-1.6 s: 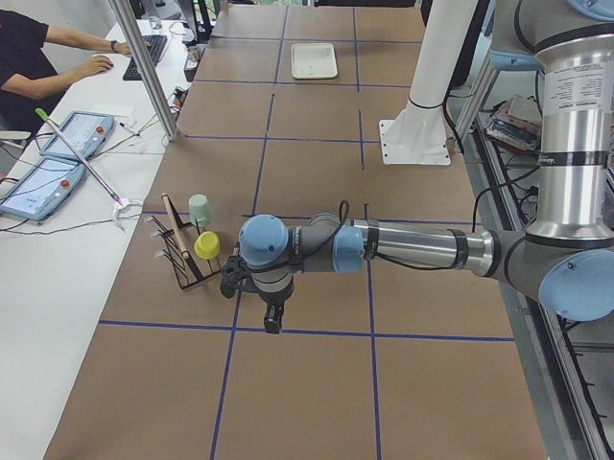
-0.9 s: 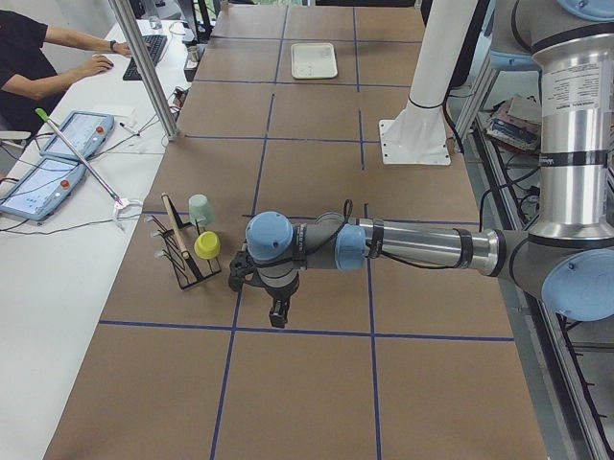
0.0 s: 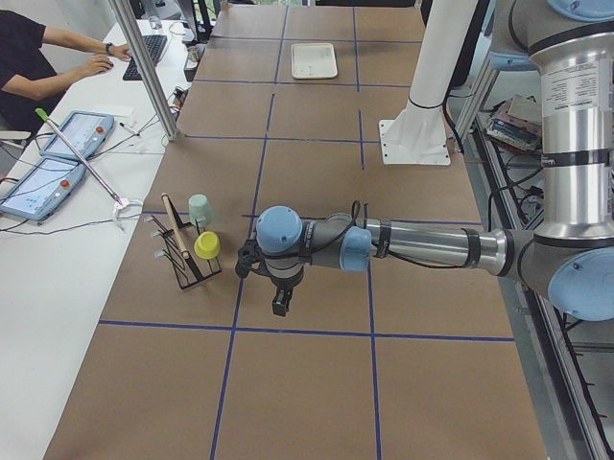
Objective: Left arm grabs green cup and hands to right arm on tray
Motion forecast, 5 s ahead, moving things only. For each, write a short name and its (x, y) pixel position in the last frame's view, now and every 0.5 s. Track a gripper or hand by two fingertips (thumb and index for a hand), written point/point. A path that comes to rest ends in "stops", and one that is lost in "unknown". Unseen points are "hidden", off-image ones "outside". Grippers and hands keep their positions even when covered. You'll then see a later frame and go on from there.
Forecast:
pale green cup: (201, 210) (201, 210) (201, 210) (201, 210) (201, 210) (201, 210) (201, 210) (200, 209) (200, 209) (200, 208) (201, 196)
hand on the right: (123, 59)/(131, 57) (123, 62)/(131, 59) (123, 63)/(131, 59) (123, 63)/(131, 59) (123, 63)/(131, 59) (123, 63)/(131, 59) (123, 63)/(131, 59) (123, 63)/(131, 59) (123, 63)/(131, 59) (123, 62)/(131, 59) (97, 48)/(101, 45)
robot's left gripper: (285, 308)/(295, 276) (275, 270)/(283, 240) (245, 227)/(249, 201) (215, 205)/(219, 183) (198, 201)/(202, 182) (195, 204)/(200, 186) (196, 209)/(202, 191) (196, 213)/(201, 195) (196, 215)/(202, 197) (197, 211)/(201, 199) (198, 204)/(202, 192)

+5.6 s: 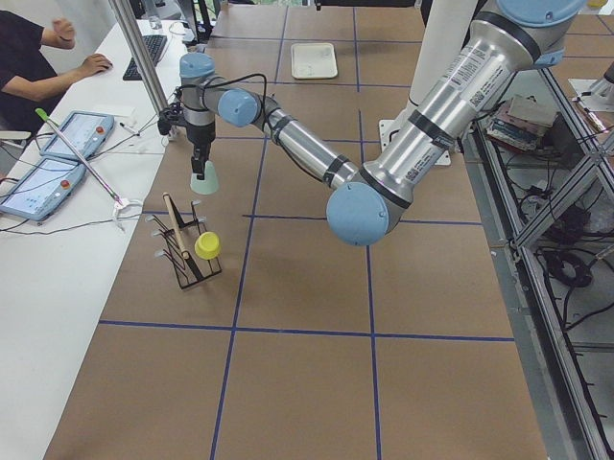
pale green cup: (204, 177) (233, 153) (261, 129) (277, 115) hidden (341, 57) (342, 56) (344, 52) stops
hand on the right: (58, 26)/(54, 24) (36, 23)/(33, 19) (15, 20)/(12, 14) (3, 18)/(0, 11) outside outside outside outside outside (8, 5)/(4, 0) outside
robot's left gripper: (202, 180)/(206, 167) (216, 167)/(218, 153) (261, 138)/(259, 124) (294, 110)/(291, 94) (322, 85)/(318, 68) (339, 76)/(336, 60) (343, 69)/(340, 54) (346, 66)/(342, 50) stops
robot's right gripper: (319, 10)/(317, 3) (319, 18)/(315, 11) (314, 33)/(310, 28) (314, 38)/(312, 39) (321, 28)/(321, 40) (331, 17)/(333, 38) (339, 19)/(342, 41) (342, 20)/(345, 44) (344, 23)/(347, 47) (344, 30)/(346, 47) (346, 40)/(347, 44)

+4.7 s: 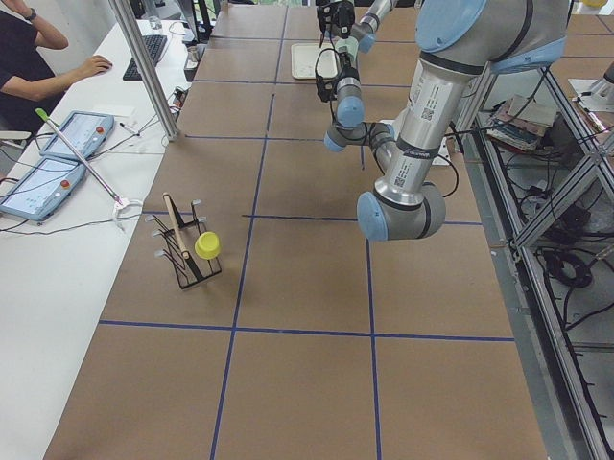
pale green cup: (346, 50) (346, 51) (345, 51) (328, 44) (308, 36) (301, 34) (301, 35) (304, 40) (307, 46) (307, 49) (308, 52)
robot's left gripper: (347, 64)/(344, 48) (346, 68)/(340, 46) (344, 71)/(337, 49) (324, 84)/(317, 61) (287, 102)/(279, 77) (259, 145)/(254, 120) (257, 178)/(257, 157) (269, 198)/(273, 179) (274, 199)/(278, 179) stops
robot's right gripper: (345, 37)/(346, 45) (346, 43)/(346, 45) (345, 44)/(345, 45) (329, 35)/(329, 36) (311, 31)/(311, 32) (296, 23)/(296, 23) (300, 32)/(300, 32) (309, 40)/(309, 40) (311, 46)/(310, 46) (312, 49)/(312, 49) (313, 52)/(312, 46)

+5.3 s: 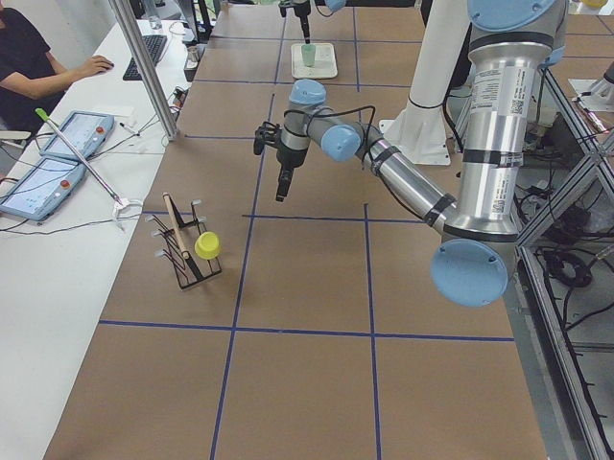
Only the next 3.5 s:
robot's left gripper: (279, 200)/(283, 180) (294, 223)/(302, 199) (295, 271)/(305, 242) (304, 286)/(312, 256) (305, 287)/(313, 256) (306, 295)/(312, 264) (315, 304)/(320, 272) (310, 302)/(315, 270)
robot's right gripper: (309, 44)/(307, 34) (305, 12)/(305, 4) outside outside outside outside (326, 0)/outside (325, 3)/outside

